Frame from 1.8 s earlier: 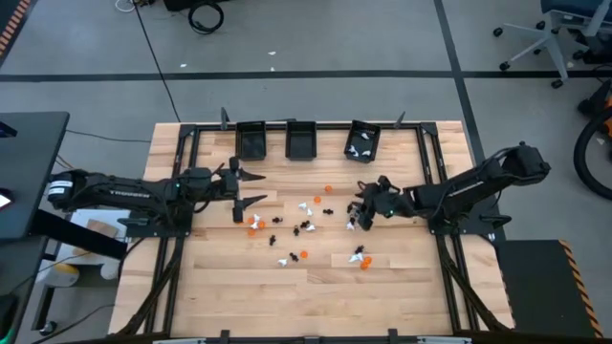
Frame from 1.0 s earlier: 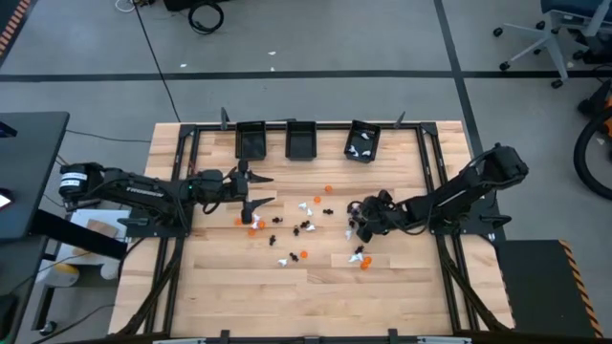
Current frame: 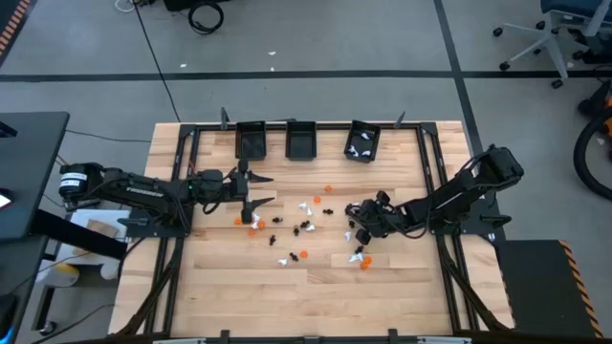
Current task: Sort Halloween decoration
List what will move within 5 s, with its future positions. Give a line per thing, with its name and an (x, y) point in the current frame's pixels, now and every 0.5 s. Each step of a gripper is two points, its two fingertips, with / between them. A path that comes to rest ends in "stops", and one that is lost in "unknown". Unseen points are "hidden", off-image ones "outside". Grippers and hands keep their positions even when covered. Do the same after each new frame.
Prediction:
robot's right gripper: (353, 214)/(355, 211) (349, 213)/(350, 211) (338, 204)/(338, 204) (329, 206)/(332, 199) (331, 209)/(333, 204) (322, 198)/(323, 196) (299, 160)/(300, 158) (295, 146)/(297, 144) (293, 145)/(297, 139) (294, 164)/(298, 156) (309, 203)/(314, 195)

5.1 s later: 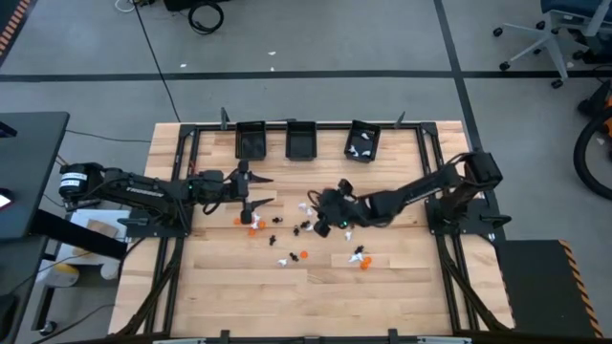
black toy spider: hidden hidden hidden (328, 210) (328, 208) (328, 205) hidden hidden hidden hidden (306, 150)
robot's right gripper: (312, 206)/(317, 198) (320, 220)/(325, 212) (324, 218)/(328, 209) (326, 217)/(329, 209) (327, 211)/(329, 207) (320, 201)/(320, 200) (306, 162)/(307, 161) (305, 139)/(308, 135) (312, 168)/(316, 162) (322, 182)/(327, 175) (319, 193)/(325, 182)

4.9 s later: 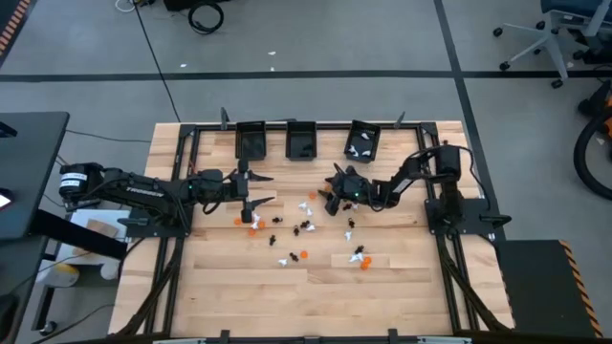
small orange pumpkin: (328, 188) (327, 188) hidden hidden hidden hidden hidden hidden hidden hidden (259, 152)
robot's left gripper: (273, 181)/(275, 197) (273, 181)/(275, 197) (273, 178)/(275, 194) (266, 176)/(270, 191) (250, 164)/(257, 179) (233, 157)/(243, 169) (224, 153)/(236, 163) (225, 155)/(237, 165) (236, 166)/(244, 179) (255, 183)/(257, 200) (272, 193)/(273, 209)
robot's right gripper: (319, 192)/(325, 181) (324, 194)/(327, 189) (310, 196)/(312, 192) (276, 183)/(278, 178) (257, 164)/(259, 159) (241, 156)/(243, 152) (248, 147)/(252, 144) (245, 148)/(251, 141) (267, 176)/(270, 167) (299, 192)/(302, 184) (316, 196)/(321, 187)

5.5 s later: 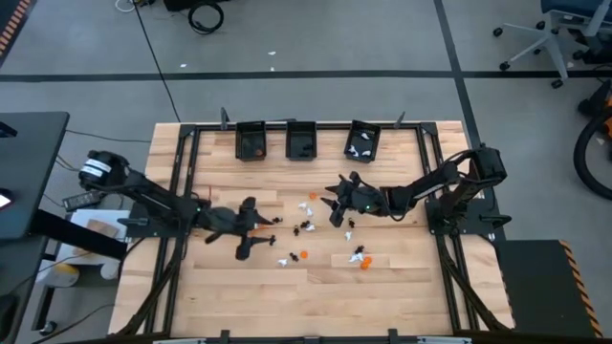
black toy spider: (273, 240) (273, 239) (274, 238) (274, 237) (276, 234) (277, 222) (279, 190) (286, 166) hidden hidden hidden
robot's left gripper: (273, 226)/(272, 240) (274, 228)/(276, 240) (274, 235)/(277, 247) (271, 239)/(272, 242) (273, 241)/(273, 243) (276, 223)/(276, 224) (279, 193)/(279, 194) (286, 159)/(286, 160) (298, 139)/(298, 140) (300, 137)/(304, 142) (308, 165)/(311, 174)
robot's right gripper: (320, 198)/(325, 189) (319, 202)/(323, 193) (319, 207)/(323, 197) (319, 206)/(323, 197) (320, 207)/(323, 197) (320, 207)/(324, 197) (328, 203)/(333, 194) (344, 190)/(351, 182) stops

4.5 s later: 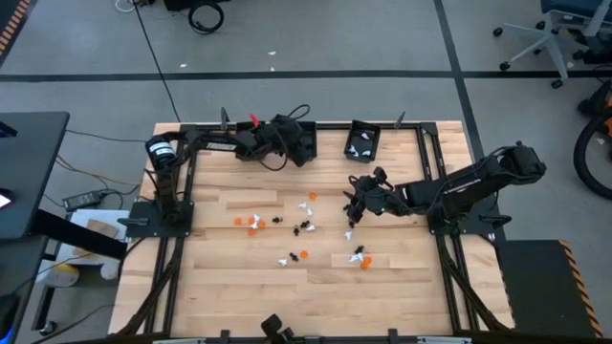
small orange pumpkin: (313, 195) (313, 195) (313, 195) (313, 195) (313, 195) (311, 195) (305, 190) (288, 168) hidden hidden hidden
white ghost figure: (303, 205) (303, 205) hidden hidden (299, 222) stops
robot's left gripper: (300, 137)/(304, 142) (308, 165)/(311, 174) (321, 193)/(322, 203) (317, 187)/(319, 196) (316, 192)/(317, 200) (314, 196)/(315, 199) (311, 192)/(311, 196) (291, 166)/(292, 171) (261, 141)/(263, 144) (254, 144)/(256, 147) (252, 144)/(258, 149)

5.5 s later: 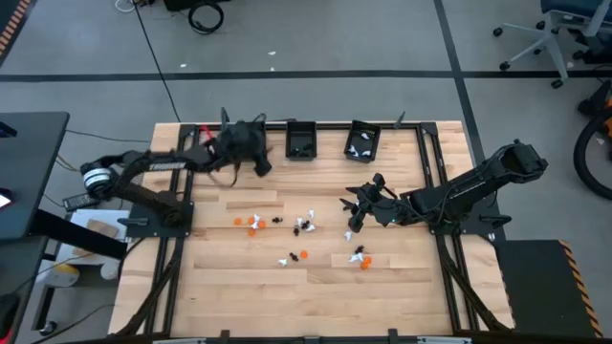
black toy spider: (277, 220) (277, 220) (277, 220) (278, 219) (280, 218) (291, 206) (303, 181) hidden hidden hidden (302, 149)
robot's left gripper: (267, 140)/(273, 149) (277, 198)/(278, 208) (283, 216)/(283, 226) (283, 217)/(283, 224) (284, 218)/(284, 219) (297, 205)/(297, 206) (307, 180)/(308, 181) (310, 147)/(311, 148) (309, 145)/(310, 146) (308, 139)/(312, 146) (300, 185)/(301, 195)

